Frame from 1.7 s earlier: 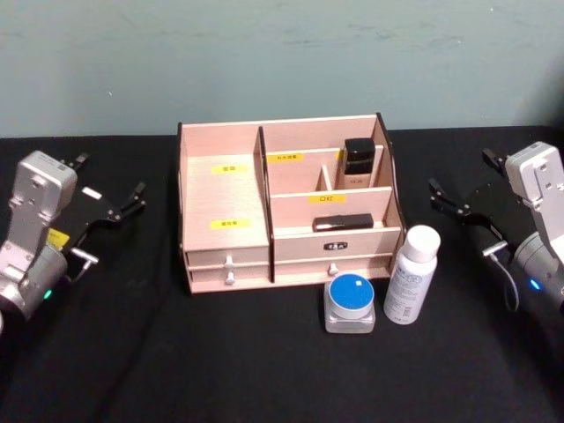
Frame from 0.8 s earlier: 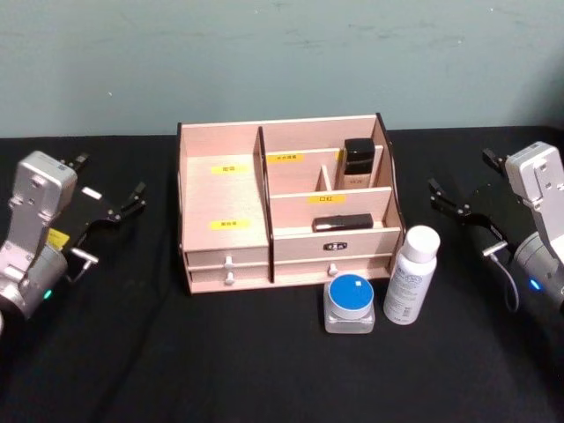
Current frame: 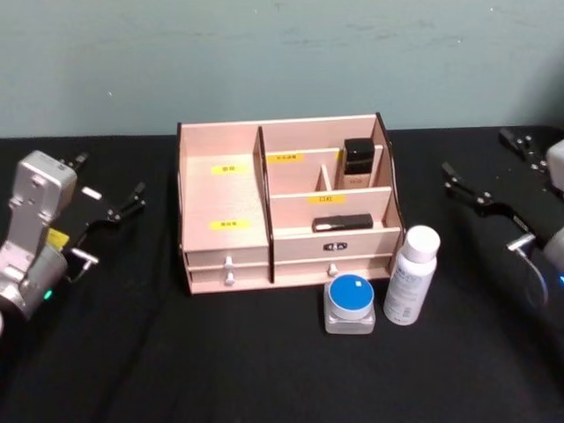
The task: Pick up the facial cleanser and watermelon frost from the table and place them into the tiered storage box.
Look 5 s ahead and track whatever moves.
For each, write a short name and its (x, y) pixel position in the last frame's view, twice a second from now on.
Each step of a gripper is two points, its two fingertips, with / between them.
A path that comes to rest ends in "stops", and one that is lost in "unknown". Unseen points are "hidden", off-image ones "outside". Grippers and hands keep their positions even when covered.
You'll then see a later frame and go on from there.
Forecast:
white plastic bottle: (412, 275) (412, 275) (412, 275) (412, 275) (412, 275) (412, 275) (412, 275) (412, 275) (412, 275) (410, 276) (391, 252)
robot's right gripper: (450, 168)/(505, 135) (467, 189)/(524, 150) (459, 261)/(511, 215) (447, 304)/(494, 260) (421, 303)/(466, 260) (404, 290)/(448, 248) (395, 282)/(438, 242) (387, 283)/(430, 244) (392, 279)/(427, 247) (396, 274)/(422, 250) (394, 271)/(421, 246)

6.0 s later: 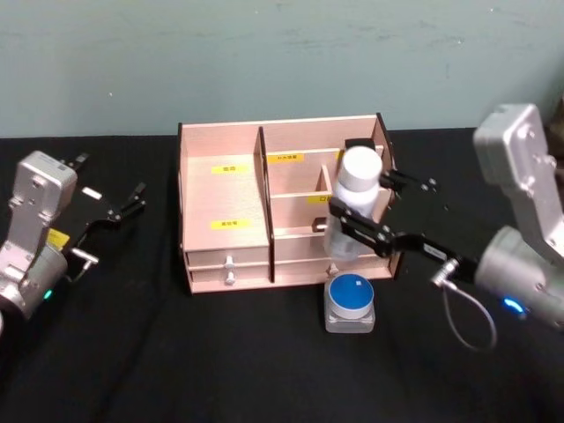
white plastic bottle: (353, 204) (335, 172) (319, 149) (310, 140) (304, 139) (303, 150) (303, 164) stops
robot's right gripper: (335, 202)/(364, 173) (315, 162)/(344, 136) (301, 145)/(329, 122) (293, 136)/(321, 113) (287, 134)/(314, 112) (287, 146)/(314, 125) (288, 164)/(314, 143) (287, 167)/(314, 146) (283, 169)/(325, 135) (301, 156)/(347, 117) (350, 247)/(398, 207)

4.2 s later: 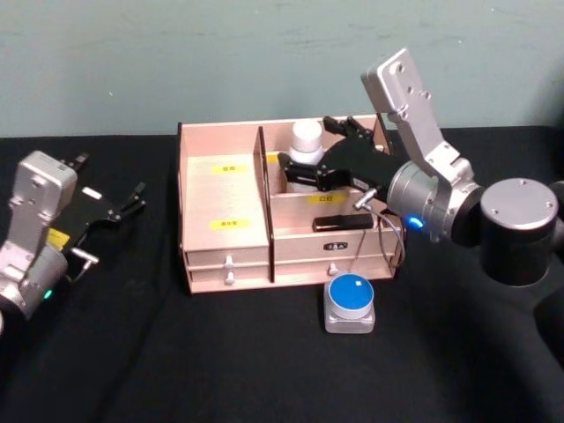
robot's right gripper: (285, 159)/(329, 123) (322, 187)/(370, 148) (360, 290)/(407, 250) (361, 333)/(408, 297) (351, 328)/(397, 292) (341, 322)/(386, 287) (335, 321)/(380, 287) (332, 321)/(377, 287) (330, 319)/(375, 286) (330, 318)/(375, 284) (336, 313)/(369, 288)

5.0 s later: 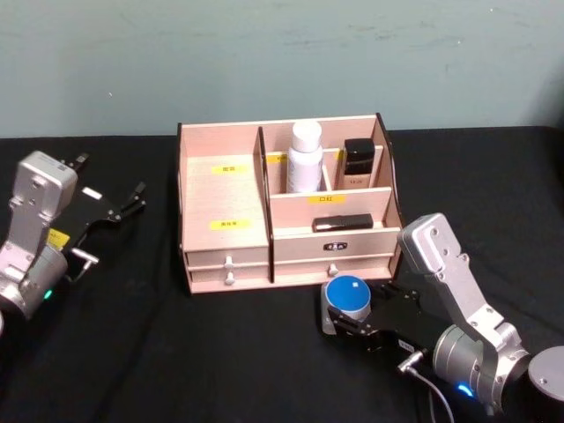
clear jar with blue lid: (346, 306) (346, 306) (346, 306) (347, 304) (345, 296) (339, 288) (315, 268) (289, 244) (255, 213) (230, 204) (224, 200)
robot's right gripper: (336, 313)/(369, 288) (336, 312)/(368, 289) (336, 312)/(368, 289) (338, 311)/(369, 288) (337, 303)/(369, 278) (330, 295)/(363, 269) (319, 279)/(351, 251) (280, 252)/(313, 223) (242, 219)/(276, 191) (218, 211)/(251, 184) (213, 205)/(246, 179)

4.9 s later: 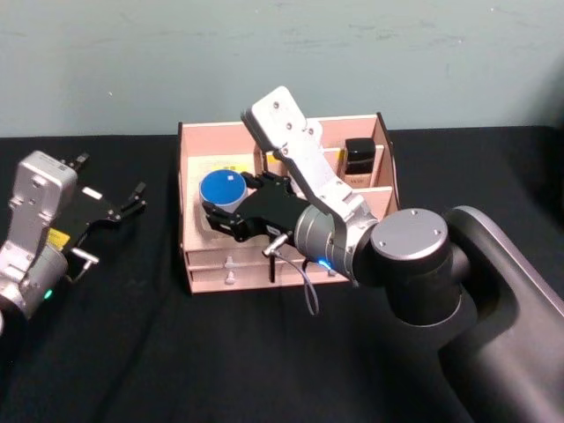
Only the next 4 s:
robot's right gripper: (213, 206)/(245, 180) (216, 202)/(249, 176) (215, 204)/(250, 176) (211, 204)/(257, 168) (226, 160)/(279, 120) (349, 106)/(416, 77) (427, 132)/(495, 113) (424, 182)/(483, 167) (424, 179)/(484, 164)

